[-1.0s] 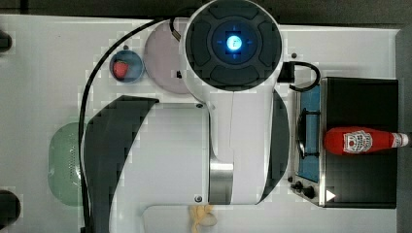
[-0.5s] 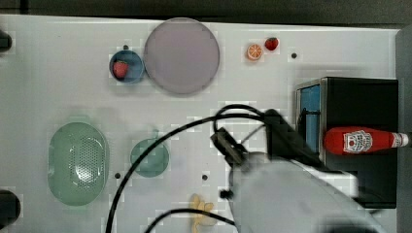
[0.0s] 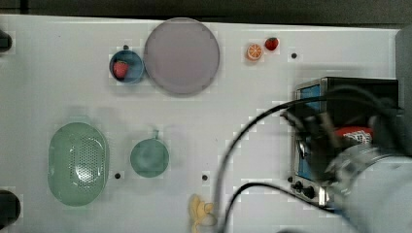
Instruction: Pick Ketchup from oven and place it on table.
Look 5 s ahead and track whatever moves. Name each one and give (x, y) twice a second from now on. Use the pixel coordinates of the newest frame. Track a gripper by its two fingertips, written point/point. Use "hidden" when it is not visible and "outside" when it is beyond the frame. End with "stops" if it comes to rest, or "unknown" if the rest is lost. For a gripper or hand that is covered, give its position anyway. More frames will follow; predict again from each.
red ketchup bottle: (364, 141) (364, 141) (364, 141) hidden (364, 141) (364, 140) (365, 133) (324, 73) (289, 74) (256, 92) (230, 107)
robot gripper: (335, 172)/(353, 142) (364, 162)/(368, 127) (362, 160)/(364, 125) (359, 159)/(360, 124) (358, 155)/(359, 127) (358, 152)/(359, 128) (362, 145)/(362, 120) (326, 85)/(318, 64) (292, 85)/(283, 66) (259, 101)/(251, 85) (232, 115)/(226, 100)

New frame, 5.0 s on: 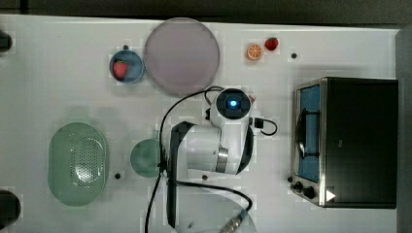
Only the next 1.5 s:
robot gripper: (232, 116)/(225, 101) (227, 125)/(222, 104) (236, 112)/(230, 86) (271, 110)/(263, 76)

